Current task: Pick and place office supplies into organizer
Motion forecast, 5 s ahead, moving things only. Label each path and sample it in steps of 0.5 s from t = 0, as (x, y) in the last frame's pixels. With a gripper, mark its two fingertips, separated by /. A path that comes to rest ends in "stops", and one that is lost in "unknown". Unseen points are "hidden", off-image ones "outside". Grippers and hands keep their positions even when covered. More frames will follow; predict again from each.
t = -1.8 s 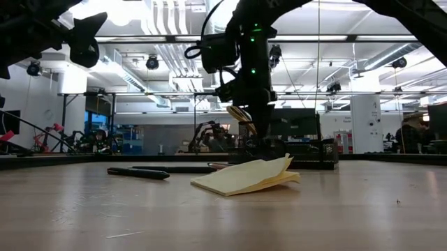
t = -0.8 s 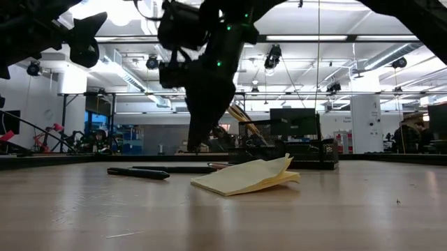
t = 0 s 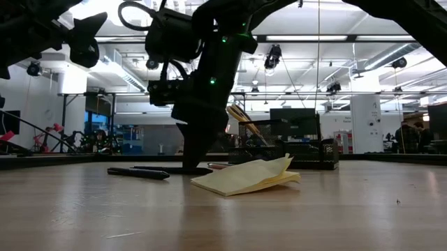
black pen 1: (172, 170) (186, 154) (207, 136) (233, 115) (253, 106) (260, 119) (261, 131) stops
robot's right gripper: (188, 178)/(189, 175) (196, 178)/(196, 178) (223, 109)/(223, 109) (258, 104)/(259, 104) (253, 103)/(253, 103) (267, 125)/(267, 125) (253, 117)/(263, 116) (188, 123)/(192, 126) (150, 160)/(156, 158) (143, 174)/(152, 170) (158, 189)/(161, 187)

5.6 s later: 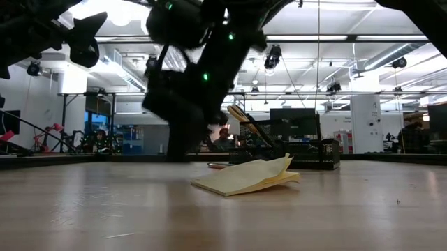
black pen 2: (158, 159) (223, 88) (260, 89) (261, 99) (259, 118) (267, 131) (270, 136) stops
robot's right gripper: (170, 158)/(171, 158) (238, 92)/(240, 92) (276, 88)/(278, 88) (266, 101)/(267, 102) (263, 119)/(265, 119) (266, 128)/(267, 129) (272, 124)/(280, 125) (254, 99)/(261, 103) (225, 147)/(236, 150) (216, 150)/(228, 150) (217, 168)/(228, 167)

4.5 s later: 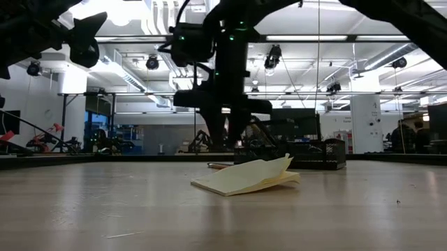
thin dark pencil: (226, 165) (226, 165) (222, 165) (218, 165) (217, 165) (217, 165) (216, 165) (212, 149) (239, 111) (264, 100) (266, 122)
orange pencil: (235, 169) (235, 169) (231, 169) (224, 169) stops
robot's right gripper: (216, 150)/(228, 150) (217, 168)/(228, 167) (217, 176)/(224, 175) (216, 168)/(219, 167) (214, 134)/(215, 134) (209, 162)/(220, 162) (212, 174)/(218, 173) (210, 165)/(210, 165) (228, 88)/(228, 88) (268, 103)/(268, 103) (271, 112)/(275, 111)

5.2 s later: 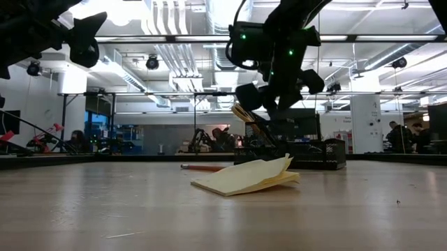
robot's left gripper: (107, 21)/(90, 5) (107, 22)/(90, 6) (107, 22)/(90, 6) outside outside (129, 32)/(124, 11) (158, 64)/(157, 62) (175, 125)/(167, 126) (177, 127)/(171, 124) (186, 134)/(181, 133) (188, 138)/(183, 137)
robot's right gripper: (270, 116)/(277, 114) (254, 105)/(265, 103) (259, 131)/(265, 133) (270, 124)/(274, 126) (268, 119)/(271, 121) (277, 123)/(279, 124) (287, 135)/(288, 136) (270, 139)/(272, 140) (264, 154)/(264, 154) (268, 163)/(268, 163) (260, 172)/(260, 172)

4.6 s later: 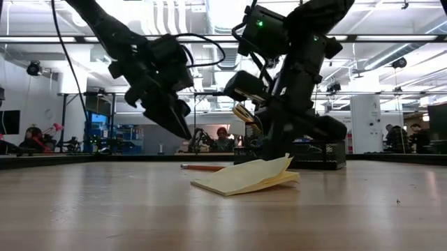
orange pencil: (221, 169) (221, 169) (221, 169) (221, 169) (221, 169) (217, 168) (217, 169) (216, 169) (212, 170) stops
robot's left gripper: (188, 137)/(182, 136) (187, 139)/(182, 138) (188, 138)/(183, 137) (190, 136)/(186, 135) (190, 136)/(186, 135) (190, 136)/(186, 135) (189, 137)/(184, 137) (190, 137)/(185, 136) (188, 139)/(183, 138) (177, 148)/(170, 147) (179, 148)/(172, 148)
robot's right gripper: (264, 164)/(264, 164) (260, 173)/(260, 173) (264, 162)/(264, 162) (264, 163)/(264, 163) (260, 164)/(260, 164) (261, 170)/(261, 170) (260, 164)/(260, 164) (266, 172)/(266, 172) (256, 165)/(256, 165) (216, 154)/(218, 155) (236, 147)/(238, 148)

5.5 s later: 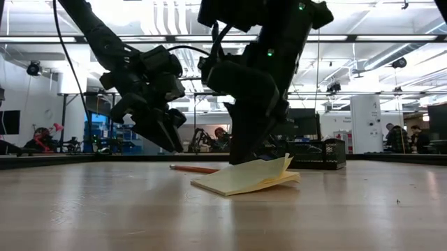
orange pencil: (210, 171) (210, 171) (209, 171) (204, 171) (198, 170) (199, 170) (198, 170) (192, 168) (184, 167) stops
robot's left gripper: (179, 149)/(172, 149) (180, 148)/(173, 149) (180, 148)/(173, 149) (179, 148)/(172, 149) (168, 155)/(161, 155) (159, 160)/(150, 159) (160, 177)/(156, 178) (152, 162)/(152, 162) (176, 103)/(176, 103) (159, 145)/(157, 146) (156, 154)/(153, 155)
robot's right gripper: (232, 165)/(235, 164) (231, 167)/(234, 166) (241, 177)/(242, 176) (242, 179)/(243, 179) (243, 180)/(243, 180) (242, 180)/(242, 180) (242, 181)/(242, 181) (240, 157)/(240, 157) (297, 81)/(297, 81) (237, 144)/(238, 145) (235, 153)/(236, 153)

